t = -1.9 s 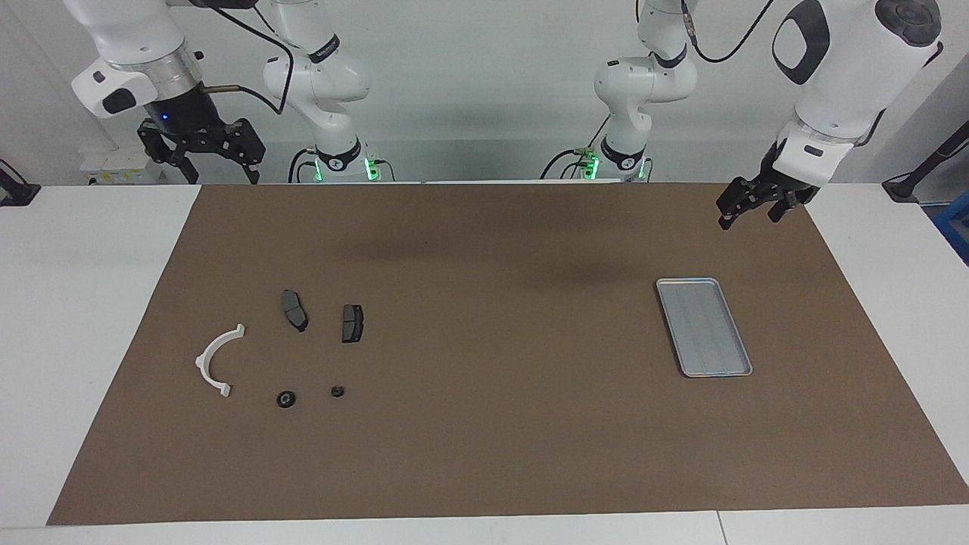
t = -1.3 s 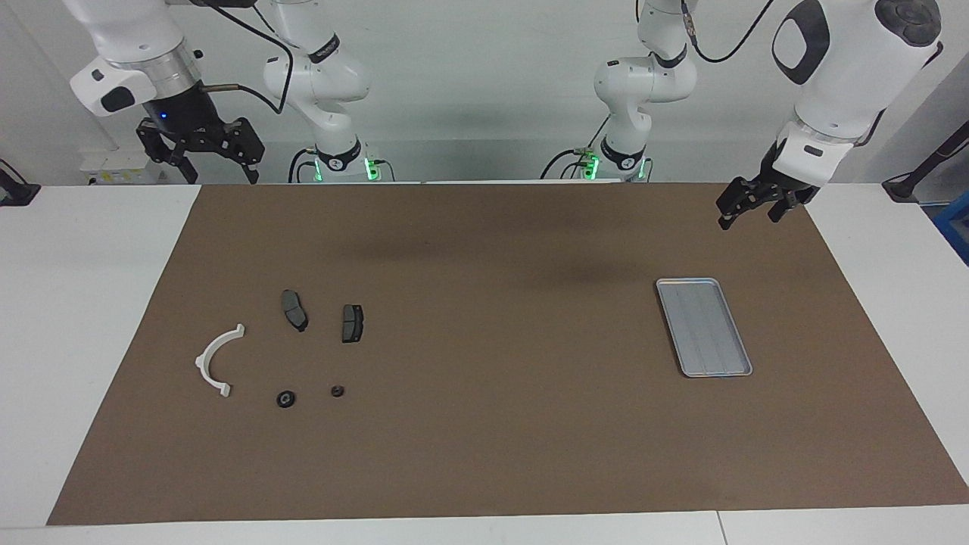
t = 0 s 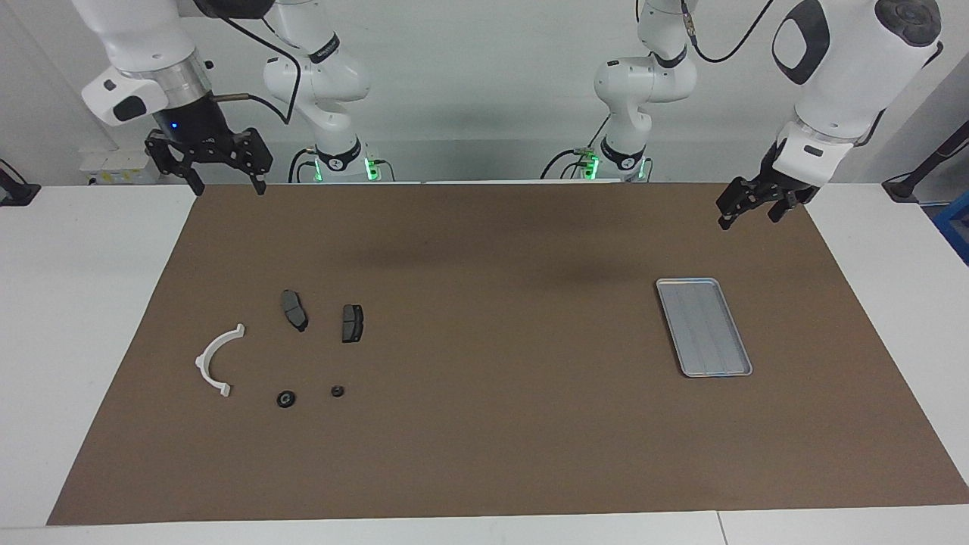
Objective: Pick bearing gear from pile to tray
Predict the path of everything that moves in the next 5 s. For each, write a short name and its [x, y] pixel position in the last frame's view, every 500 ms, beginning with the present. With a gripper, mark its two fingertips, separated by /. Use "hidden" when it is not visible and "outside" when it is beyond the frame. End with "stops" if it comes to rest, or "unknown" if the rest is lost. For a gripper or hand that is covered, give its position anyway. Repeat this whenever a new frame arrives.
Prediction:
small black bearing gear: [338, 391] [338, 391] [338, 391] [338, 391] [338, 391] [338, 391] [338, 391] [338, 391] [339, 391] [335, 374] [422, 266]
robot's right gripper: [205, 194]/[262, 193] [260, 284]/[311, 284] [295, 356]/[341, 360] [313, 382]/[355, 393] [317, 390]/[354, 403] [312, 384]/[349, 397] [317, 386]/[350, 398] [324, 388]/[347, 397] [333, 392]/[343, 395] [324, 374]/[335, 378] [413, 262]/[424, 267]

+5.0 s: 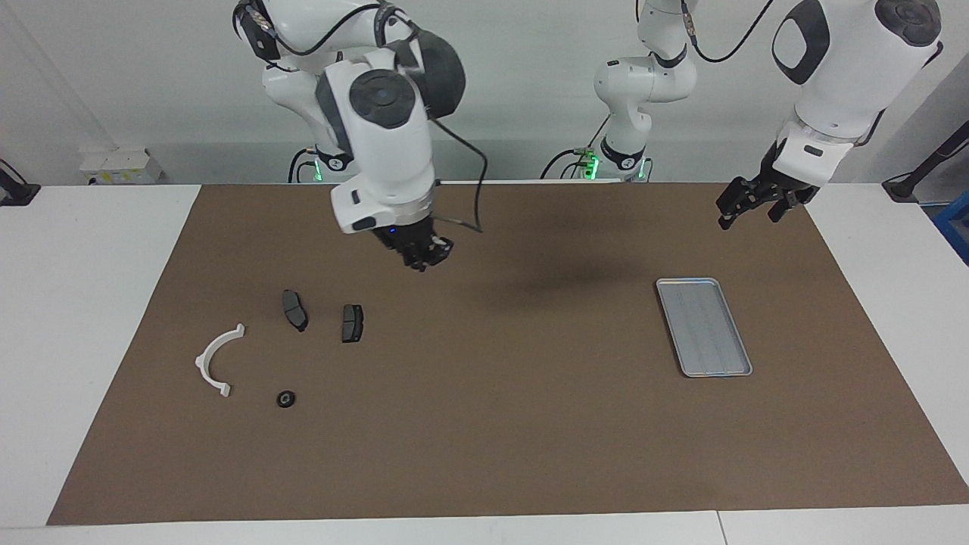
small black bearing gear: [419, 266] [509, 264] [537, 299] [532, 323] stops
robot's left gripper: [727, 225]/[773, 217] [727, 225]/[773, 217] [727, 225]/[773, 217] [727, 225]/[773, 217] [726, 225]/[773, 217] [677, 246]/[717, 231] [556, 300]/[591, 283] [519, 329]/[550, 311] [520, 331]/[549, 315] [516, 330]/[544, 315] [525, 327]/[534, 321]
robot's right gripper: [407, 265]/[419, 269] [528, 246]/[537, 252] [535, 303]/[543, 309] [525, 323]/[533, 328] [500, 310]/[522, 330] [357, 307]/[403, 326] [251, 365]/[300, 368] [255, 385]/[299, 391] [263, 390]/[305, 399] [268, 394]/[305, 402] [275, 399]/[291, 403]

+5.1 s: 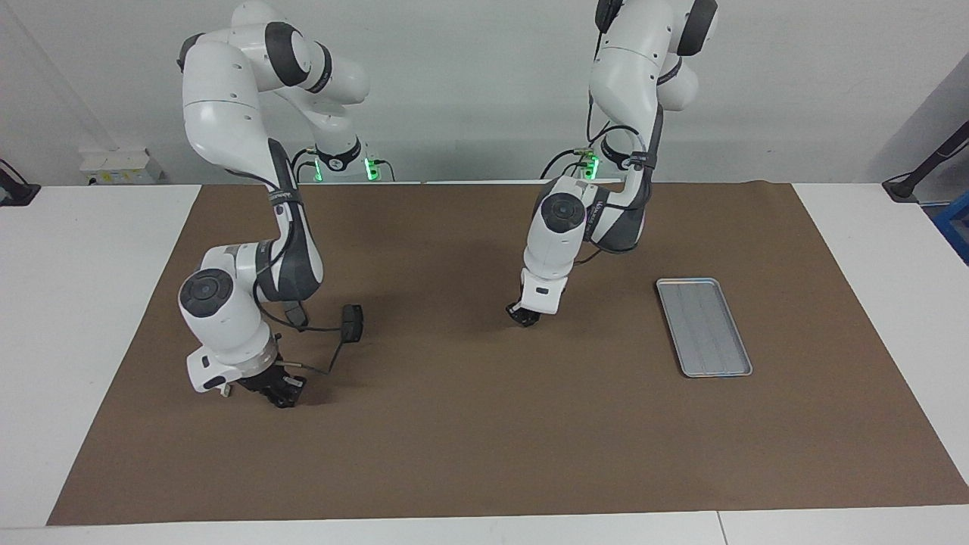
small black bearing gear: [525, 321] [586, 317] [696, 302] stops
larger black bearing gear: [286, 400] [285, 397] [363, 308] [497, 289] [536, 322] [532, 332] stops
robot's left gripper: [526, 326]/[535, 321] [591, 323]/[599, 318] [696, 302]/[706, 300] [690, 301]/[701, 299] [687, 300]/[713, 297] [663, 307]/[691, 299] [618, 318]/[644, 306] [567, 333]/[593, 319] [520, 331]/[544, 318] [519, 334]/[540, 322] [523, 346]/[543, 333]
robot's right gripper: [275, 399]/[290, 403] [275, 395]/[290, 399] [348, 306]/[365, 311] [504, 272]/[518, 280] [529, 322]/[541, 330] [525, 331]/[537, 339] [502, 320]/[533, 344] [457, 320]/[494, 344] [392, 329]/[436, 343] [294, 325]/[347, 324] [229, 251]/[287, 250]

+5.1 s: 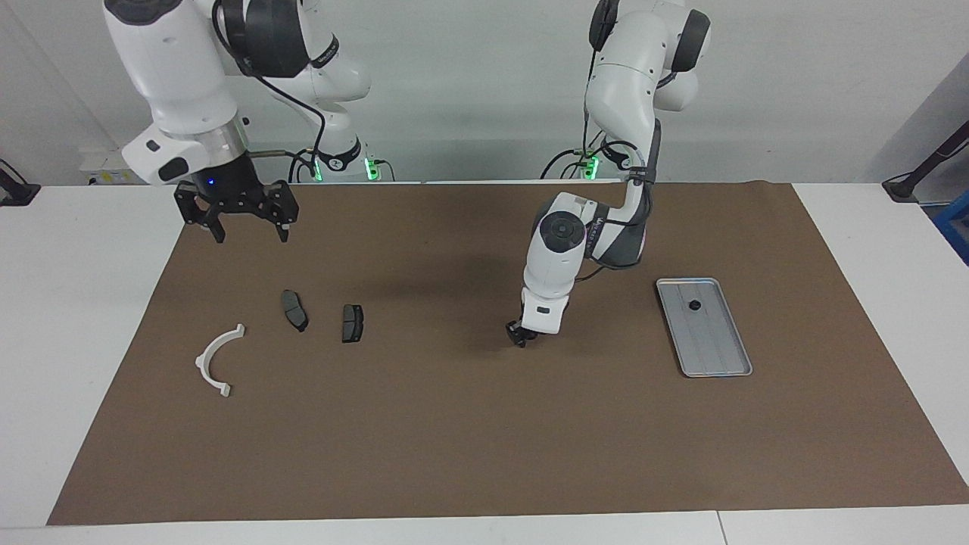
larger black bearing gear: [530, 332] [530, 332] [587, 334] [710, 344] stops
robot's left gripper: [524, 346]/[543, 333] [533, 338]/[545, 330] [635, 341]/[648, 334] [712, 352]/[726, 347] [708, 350]/[722, 346] [700, 343]/[733, 335] [718, 317]/[756, 306] [733, 299]/[773, 288] [749, 232]/[792, 221] [739, 225]/[781, 214] [741, 217]/[784, 207]
robot's right gripper: [220, 226]/[279, 226] [216, 194]/[275, 195] [230, 194]/[286, 193] stops

